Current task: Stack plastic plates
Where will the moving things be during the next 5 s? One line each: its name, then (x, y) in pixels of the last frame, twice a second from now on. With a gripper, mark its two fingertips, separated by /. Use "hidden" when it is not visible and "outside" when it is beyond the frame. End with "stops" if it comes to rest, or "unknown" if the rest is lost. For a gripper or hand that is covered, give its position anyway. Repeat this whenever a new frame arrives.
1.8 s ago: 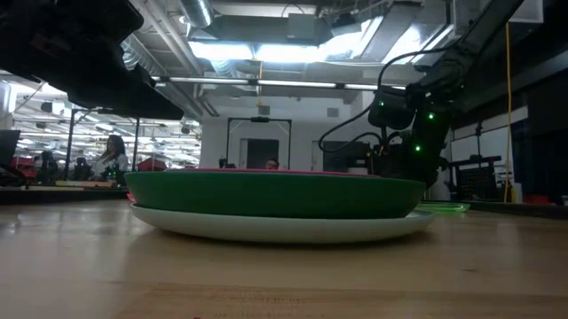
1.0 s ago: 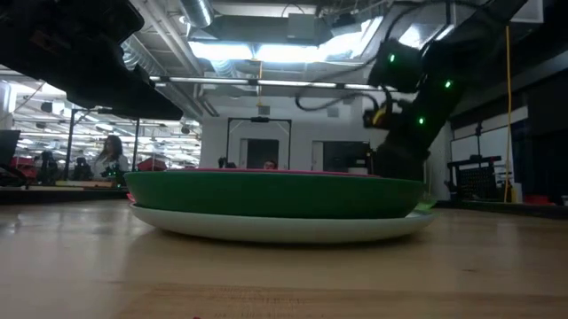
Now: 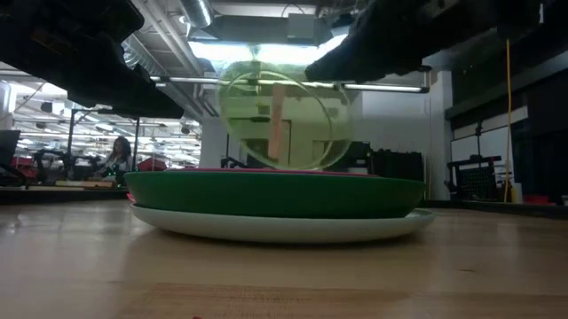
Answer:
translucent green plastic plate: hidden hidden hidden hidden hidden hidden hidden hidden hidden (282, 154) (275, 138)
robot's right gripper: (309, 67)/(309, 67) (305, 125)/(305, 125) (287, 102)/(285, 104) (304, 144)/(307, 135) (312, 167)/(315, 163) (315, 172)/(318, 170) (313, 201)/(316, 196) (312, 205)/(313, 203) (300, 188)/(300, 188) (277, 129)/(277, 129) (284, 105)/(284, 105)

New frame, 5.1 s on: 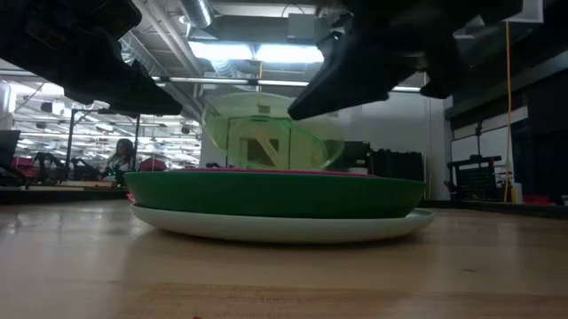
translucent green plastic plate: (273, 135) (280, 145) hidden hidden hidden hidden hidden hidden hidden hidden hidden
translucent pink plastic plate: (169, 197) (169, 197) (169, 197) (169, 197) (169, 197) (169, 197) (169, 197) hidden (227, 135) (257, 125) hidden
robot's left gripper: (181, 109)/(173, 103) (181, 109)/(173, 103) (174, 105)/(165, 100) (175, 113)/(173, 112) (169, 168)/(169, 172) (175, 188)/(176, 192) (171, 201)/(171, 206) (179, 186)/(179, 186) (211, 120)/(211, 120) (224, 87)/(223, 87) (232, 134)/(227, 135)
robot's right gripper: (291, 108)/(291, 108) (299, 117)/(298, 118) (289, 86)/(285, 95) (279, 34)/(273, 52) (275, 55)/(269, 69) (279, 66)/(272, 78) (284, 76)/(276, 86) (276, 70)/(272, 80) outside outside outside

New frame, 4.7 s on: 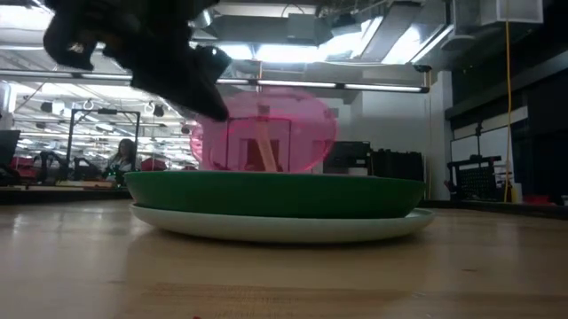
robot's left gripper: (226, 114)/(225, 114) (229, 122)/(219, 122) (171, 56)/(157, 50) (149, 81)/(138, 76) (151, 105)/(141, 102) (158, 99)/(151, 95) (150, 99)/(144, 94) (140, 75)/(138, 73) stops
robot's right gripper: outside outside (315, 41)/(310, 51) (313, 99)/(310, 103) (349, 104)/(348, 109) (397, 71)/(392, 81) (433, 70)/(432, 72) (444, 72)/(443, 73) (452, 100)/(452, 100) (453, 101)/(453, 101) (455, 71)/(455, 72)

